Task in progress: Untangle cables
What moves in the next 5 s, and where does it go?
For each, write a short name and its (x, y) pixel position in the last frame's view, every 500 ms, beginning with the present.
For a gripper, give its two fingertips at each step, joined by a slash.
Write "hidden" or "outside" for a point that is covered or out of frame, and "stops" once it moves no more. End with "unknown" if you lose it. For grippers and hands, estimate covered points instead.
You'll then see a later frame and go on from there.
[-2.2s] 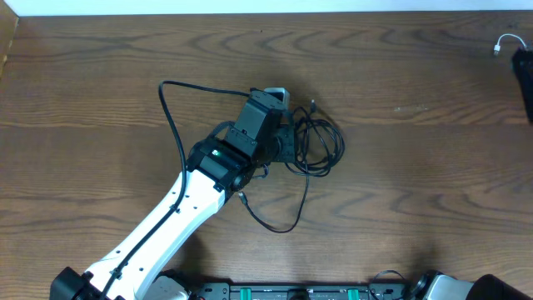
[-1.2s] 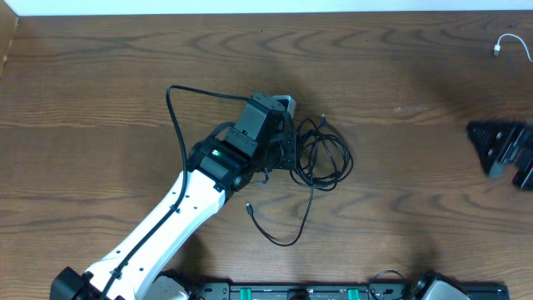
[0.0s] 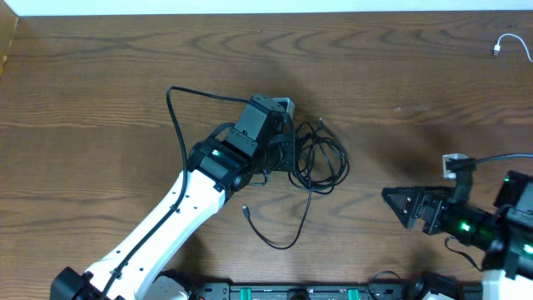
black cable with small knot: (307, 182) (309, 183) (309, 188) (306, 200) (311, 208) (317, 215) (316, 204) (310, 156) (294, 156) (304, 168) (292, 169)
black USB cable: (320, 161) (321, 163) (326, 177) (323, 192) (327, 200) (330, 204) (317, 192) (252, 150) (220, 142) (212, 149) (226, 143)
left gripper: (297, 153)/(297, 157) (297, 157)/(297, 160) (306, 168)/(304, 171) (312, 172)/(310, 174) (317, 176)/(315, 178) (320, 179)/(318, 181) (304, 171)/(302, 173) (223, 137)/(223, 140) (183, 135)/(182, 139) (177, 138)/(176, 142) (200, 128)/(200, 131)
right gripper: (381, 194)/(384, 190) (367, 199)/(370, 194) (358, 192)/(370, 182) (359, 180)/(376, 171) (353, 189)/(362, 177) (352, 188)/(356, 182) (365, 180)/(367, 175) (415, 175)/(418, 162) (417, 180)/(423, 170) (419, 179)/(426, 168) (399, 162)/(408, 154)

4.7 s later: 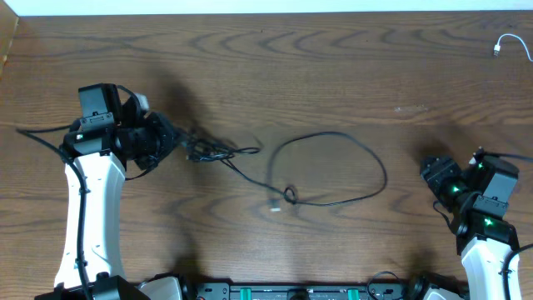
black cable with small knot: (296, 167) (289, 170) (283, 172) (286, 170) (288, 169) (289, 168) (290, 168) (295, 165) (303, 161) (299, 157) (297, 155)
black USB cable: (212, 149) (235, 139) (252, 136) (269, 135) (285, 135) (289, 135) (295, 134) (308, 130) (319, 127) (309, 127) (307, 125)
left gripper: (182, 135)/(182, 138) (212, 123)/(212, 126) (239, 120)/(239, 122) (258, 120)/(258, 122) (277, 120)/(277, 122) (283, 120)/(283, 122) (295, 121)/(295, 124) (307, 115)/(307, 117) (312, 113)/(312, 116) (300, 115)/(300, 117) (300, 111)/(300, 114)
right gripper: (420, 172)/(428, 158) (386, 155)/(395, 151) (340, 174)/(349, 169) (324, 173)/(333, 167) (307, 171)/(316, 165) (303, 168)/(310, 162) (292, 167)/(298, 162) (294, 173)/(301, 168) (323, 186)/(329, 177) (365, 176)/(376, 163) (369, 172)/(378, 160)

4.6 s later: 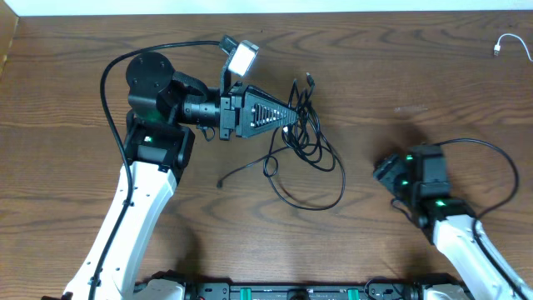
black cable with small knot: (297, 156) (297, 155) (297, 154) (297, 152) (300, 154) (302, 155) (304, 156) (297, 171) (291, 171) (268, 193) (270, 198)
black USB cable: (306, 127) (308, 124) (309, 122) (310, 119) (318, 120) (325, 121) (330, 122) (321, 152) (323, 170) (309, 173) (311, 173)
left gripper: (297, 115)/(297, 118) (300, 110)/(300, 113) (303, 105)/(303, 108) (306, 100)/(306, 103) (315, 104)/(315, 106) (325, 108)/(325, 110) (331, 111)/(331, 113) (336, 117)/(336, 119) (314, 107)/(314, 109) (288, 116)/(284, 116) (295, 139)/(278, 127)
right gripper: (374, 173)/(386, 158) (368, 172)/(376, 160) (361, 170)/(367, 162) (355, 168)/(358, 163) (353, 163)/(360, 155) (350, 157)/(363, 147) (346, 145)/(350, 140) (318, 163)/(321, 159) (336, 171)/(338, 167) (320, 155)/(322, 152) (319, 153)/(321, 150)

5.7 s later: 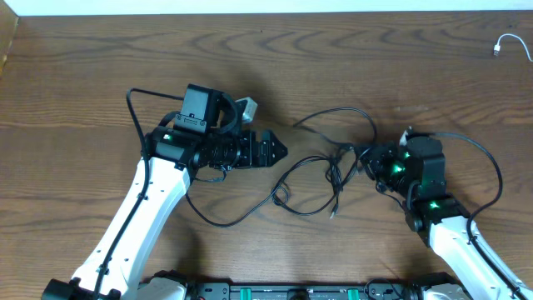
black cable with small knot: (279, 190) (291, 186) (292, 183) (293, 181) stops
black USB cable: (341, 149) (346, 145) (341, 140) (335, 135) stops
left gripper: (288, 151)/(271, 133) (299, 165)/(291, 143) (303, 172)/(297, 146) (306, 178)/(303, 148) (311, 178)/(310, 145) (314, 177)/(316, 144) (316, 177)/(320, 146) (318, 177)/(324, 147) (318, 175)/(323, 156) (319, 166)/(321, 159) (320, 161)/(321, 157)
right gripper: (361, 156)/(363, 152) (365, 158)/(367, 154) (363, 160)/(365, 149) (362, 162)/(363, 142) (371, 187)/(369, 164) (376, 204)/(373, 179) (376, 206)/(372, 182) (376, 208)/(372, 184) stops

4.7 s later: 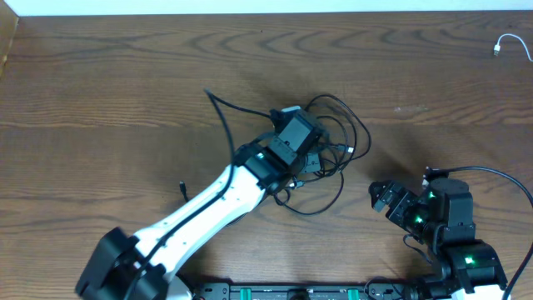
black cable with small knot: (291, 178) (291, 180) (293, 182) (295, 185) (283, 185) (264, 184) (278, 179) (287, 175) (294, 168) stops
black USB cable: (335, 134) (336, 137) (340, 145) (343, 151) (333, 155) (316, 160) (330, 160) (338, 160) (343, 156) stops
left gripper: (320, 160)/(321, 156) (321, 163)/(321, 159) (325, 166)/(325, 162) (331, 168)/(331, 164) (314, 168)/(314, 165) (286, 168)/(286, 164) (310, 158)/(310, 154) (320, 151)/(320, 148) (330, 143)/(330, 140) (337, 142)/(337, 139) (337, 142)/(337, 139)
right gripper: (376, 208)/(371, 184) (374, 208)/(368, 190) (368, 195)/(363, 181) (359, 184)/(359, 176) (371, 179)/(375, 167) (394, 177)/(401, 155) (369, 176)/(368, 164) (370, 189)/(371, 183) (378, 202)/(380, 196) (376, 201)/(379, 195) (372, 200)/(370, 190)

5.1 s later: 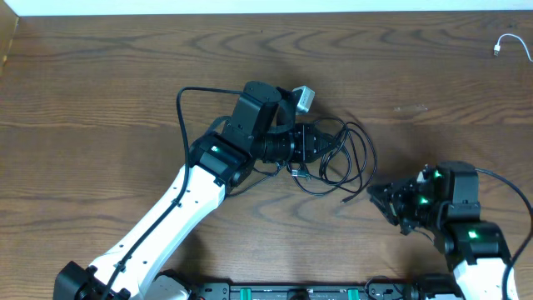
black cable with small knot: (296, 168) (296, 168) (296, 168) (294, 169) (291, 172) (295, 173) (297, 178) (297, 183) (297, 186) (296, 189) (293, 197)
black USB cable: (346, 156) (345, 156) (344, 156) (343, 156) (341, 157) (345, 154) (344, 164) (345, 170) (347, 176) (347, 182) (341, 193)
left gripper: (337, 142)/(337, 139) (337, 142)/(337, 139) (337, 142)/(337, 139) (331, 149)/(332, 146) (316, 165)/(317, 162) (316, 167)/(317, 163) (321, 169)/(322, 165) (317, 171)/(318, 168) (321, 176)/(323, 172) (327, 181)/(328, 178) (323, 178)/(325, 174)
right gripper: (371, 200)/(368, 188) (361, 193)/(360, 183) (350, 185)/(351, 177) (349, 179)/(351, 173) (361, 173)/(362, 169) (353, 158)/(354, 154) (355, 153)/(357, 149) (369, 161)/(372, 155) (367, 162)/(371, 157) (343, 164)/(346, 161) (341, 177)/(344, 173)

